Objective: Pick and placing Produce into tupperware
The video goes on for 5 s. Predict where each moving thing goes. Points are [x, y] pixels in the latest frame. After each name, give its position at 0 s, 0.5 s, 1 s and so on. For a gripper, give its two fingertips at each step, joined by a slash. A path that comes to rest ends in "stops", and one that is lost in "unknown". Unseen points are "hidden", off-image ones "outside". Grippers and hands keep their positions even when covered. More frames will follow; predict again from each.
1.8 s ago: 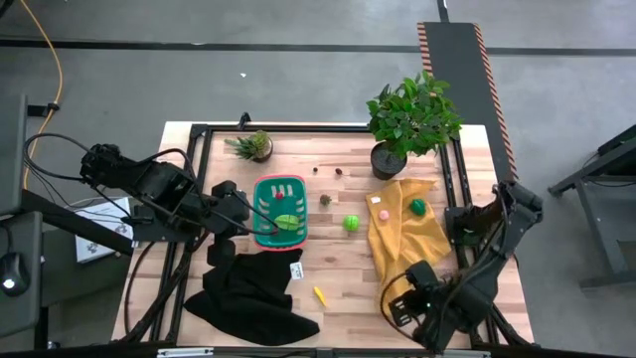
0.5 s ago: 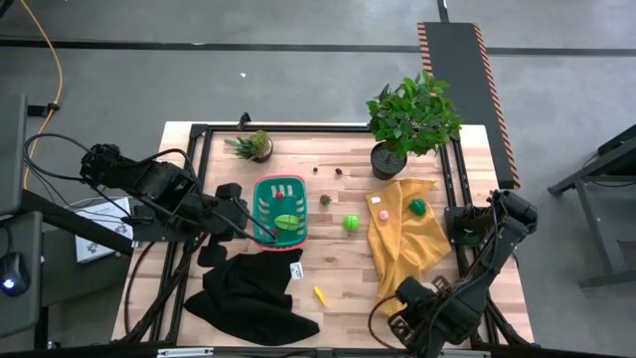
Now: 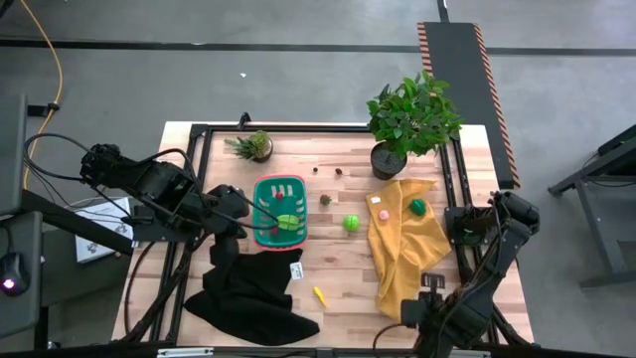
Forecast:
robot's left gripper: [245, 236]/[245, 236] [242, 243]/[242, 243] [240, 246]/[240, 247] [247, 245]/[247, 245] [256, 248]/[256, 249] [259, 250]/[259, 250] stops
robot's right gripper: [420, 316]/[420, 306] [420, 320]/[415, 311] [412, 323]/[405, 315] [416, 311]/[410, 303] [431, 305]/[424, 298] [427, 312]/[420, 305] [421, 314]/[415, 307] [422, 314]/[414, 306] [421, 312]/[412, 303] stops

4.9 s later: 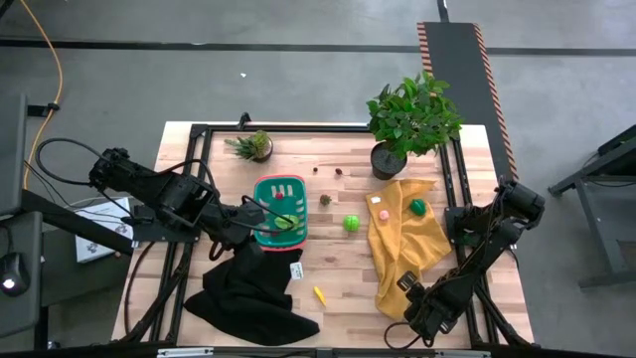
small dark berry: hidden hidden hidden hidden hidden hidden hidden [304, 238] [300, 228] [296, 218] [295, 208]
robot's left gripper: [260, 254]/[260, 255] [260, 254]/[260, 255] [260, 254]/[260, 255] [260, 254]/[260, 255] [260, 254]/[260, 255] [260, 254]/[260, 254] [263, 248]/[263, 248] [272, 234]/[272, 235] [276, 226]/[276, 226] [272, 196]/[272, 197] [278, 189]/[278, 189]
robot's right gripper: [419, 308]/[413, 301] [419, 308]/[414, 302] [415, 322]/[410, 315] [386, 318]/[382, 310] [347, 300]/[346, 292] [324, 282]/[325, 274] [313, 264]/[315, 257] [303, 233]/[306, 227] [295, 222]/[298, 215] [295, 222]/[298, 216] [294, 209]/[297, 203]

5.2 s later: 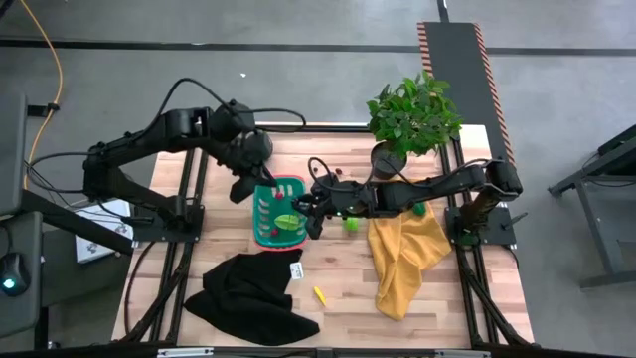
robot's left gripper: [276, 187]/[276, 187] [274, 187]/[274, 188] [276, 194]/[273, 204] [284, 201]/[282, 209] [283, 199]/[281, 207] [284, 197]/[282, 205] [285, 201]/[285, 203] [284, 203]/[283, 205] [284, 201]/[283, 207] stops

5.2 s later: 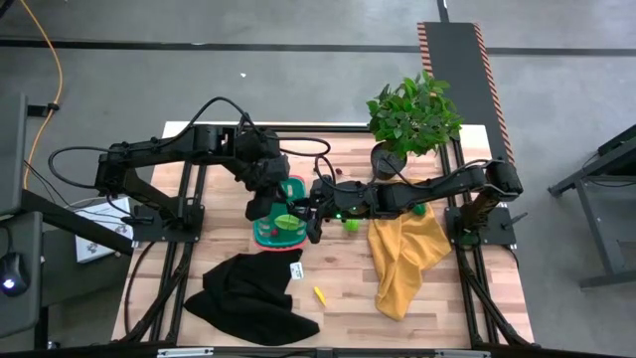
robot's left gripper: [287, 201]/[286, 203] [287, 201]/[287, 201] [287, 201]/[287, 201] [286, 201]/[286, 201] [283, 199]/[283, 199] [280, 196]/[280, 196] [276, 203]/[276, 203] stops
robot's right gripper: [288, 210]/[291, 203] [288, 210]/[291, 203] [288, 210]/[291, 203] [290, 211]/[296, 200] [302, 223]/[307, 212] [341, 273]/[342, 261] [354, 286]/[354, 273] [353, 287]/[354, 275] [351, 285]/[352, 272] stops

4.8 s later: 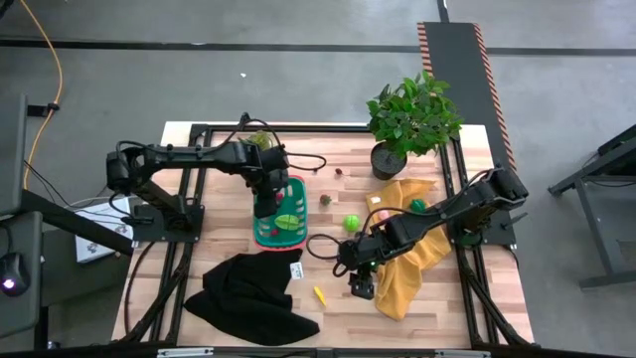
robot's left gripper: [276, 201]/[276, 201] [276, 200]/[276, 202] [276, 200]/[276, 204] [274, 202]/[274, 206] [271, 200]/[271, 204] [269, 201]/[270, 205] [268, 198]/[269, 202] [266, 199]/[267, 203] [267, 201]/[268, 205] [280, 188]/[280, 189] [282, 154]/[282, 154]

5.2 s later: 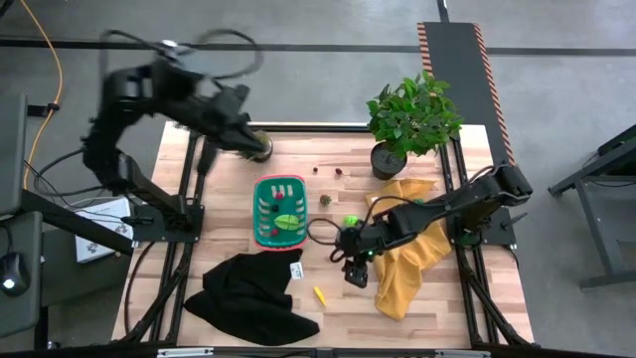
robot's left gripper: [263, 150]/[263, 150] [201, 138]/[201, 138] [195, 129]/[194, 130] [215, 127]/[214, 128] [211, 135]/[210, 136] [192, 145]/[192, 146] [180, 153]/[180, 154] [175, 160]/[175, 161] [163, 160]/[163, 161] [166, 155]/[165, 156] [167, 151]/[167, 152]
robot's right gripper: [343, 270]/[346, 257] [350, 252]/[354, 240] [350, 253]/[356, 241] [348, 251]/[354, 240] [359, 248]/[366, 237] [368, 250]/[376, 240] [375, 264]/[385, 256] [334, 265]/[342, 258] [345, 243]/[352, 235] [379, 219]/[387, 212] [393, 218]/[400, 214]

